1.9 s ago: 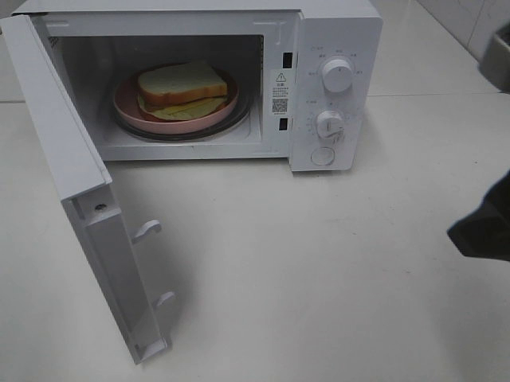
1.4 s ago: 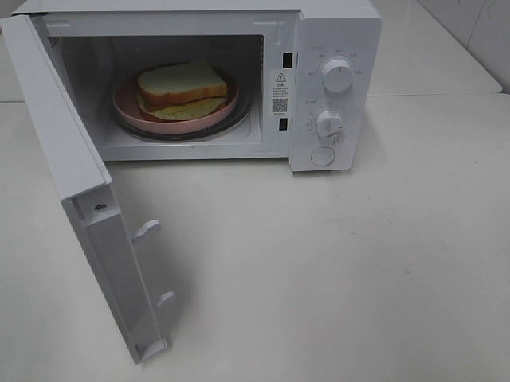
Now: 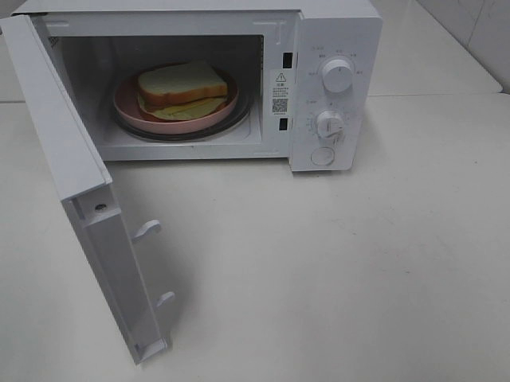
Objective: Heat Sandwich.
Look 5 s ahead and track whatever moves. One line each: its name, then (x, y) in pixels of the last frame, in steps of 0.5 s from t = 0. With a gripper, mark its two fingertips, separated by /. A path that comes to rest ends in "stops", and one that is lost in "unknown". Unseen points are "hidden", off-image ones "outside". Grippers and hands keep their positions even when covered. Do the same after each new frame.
white microwave door: (83, 183) (83, 183) (83, 183) (83, 183) (83, 183) (83, 183) (83, 183) (84, 182) (88, 181) (126, 151) (156, 120)
left gripper: outside outside outside outside outside outside outside outside (32, 115)/(37, 127) (88, 105)/(92, 116) (154, 90)/(158, 99)

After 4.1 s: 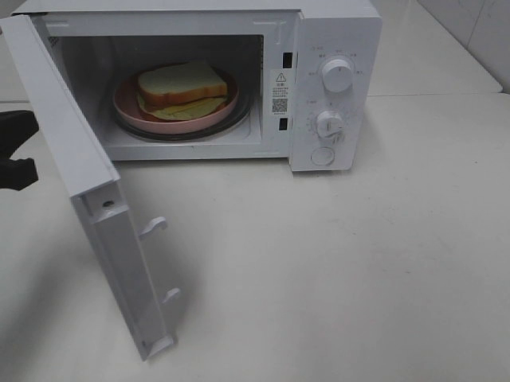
white microwave door: (88, 181) (136, 143) (157, 116) (159, 104) (158, 98) (157, 94) stops
left gripper: (32, 115)/(37, 127) (102, 103)/(106, 114) (166, 86)/(170, 95) (205, 70)/(211, 77) (235, 64)/(241, 71) (252, 60)/(259, 66) (255, 59)/(261, 64) (229, 98)/(231, 106) (196, 148)/(194, 158) (163, 197)/(157, 210) outside

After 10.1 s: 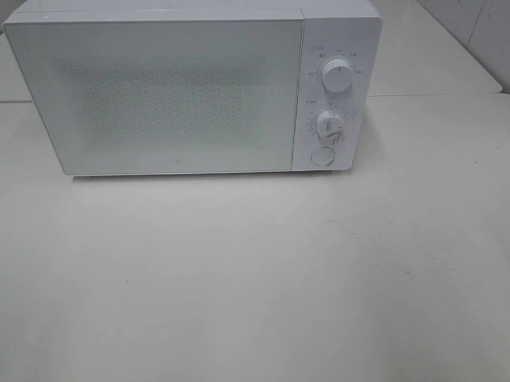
right gripper: outside outside (496, 53)/(508, 54) (462, 68)/(499, 68) (407, 95)/(482, 92) (361, 119)/(430, 120) (322, 125)/(384, 126) (301, 122)/(358, 122) (306, 121)/(356, 121) (311, 122)/(351, 122) (315, 123)/(346, 123)

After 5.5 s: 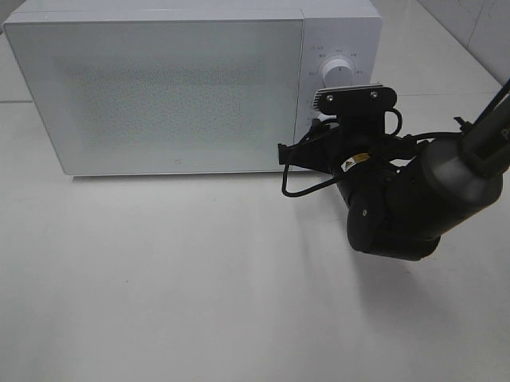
right gripper: (316, 123)/(343, 123) (317, 121)/(343, 126) (317, 119)/(342, 128) (327, 112)/(333, 137) (333, 111)/(327, 138) (333, 111)/(327, 138) (336, 106)/(326, 145) (332, 106)/(325, 161) (313, 120)/(324, 174) (302, 168)/(312, 195) (296, 238)/(292, 222)

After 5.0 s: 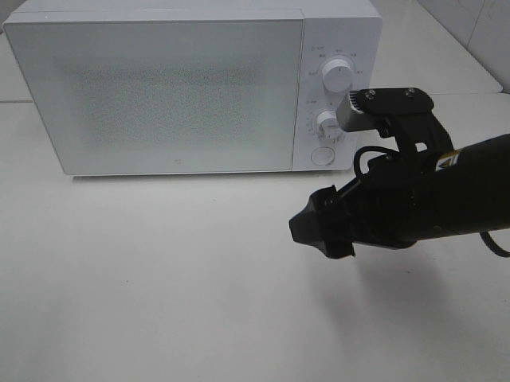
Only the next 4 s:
right gripper: (296, 238)/(292, 222) (375, 294)/(365, 276) outside outside outside outside outside outside outside

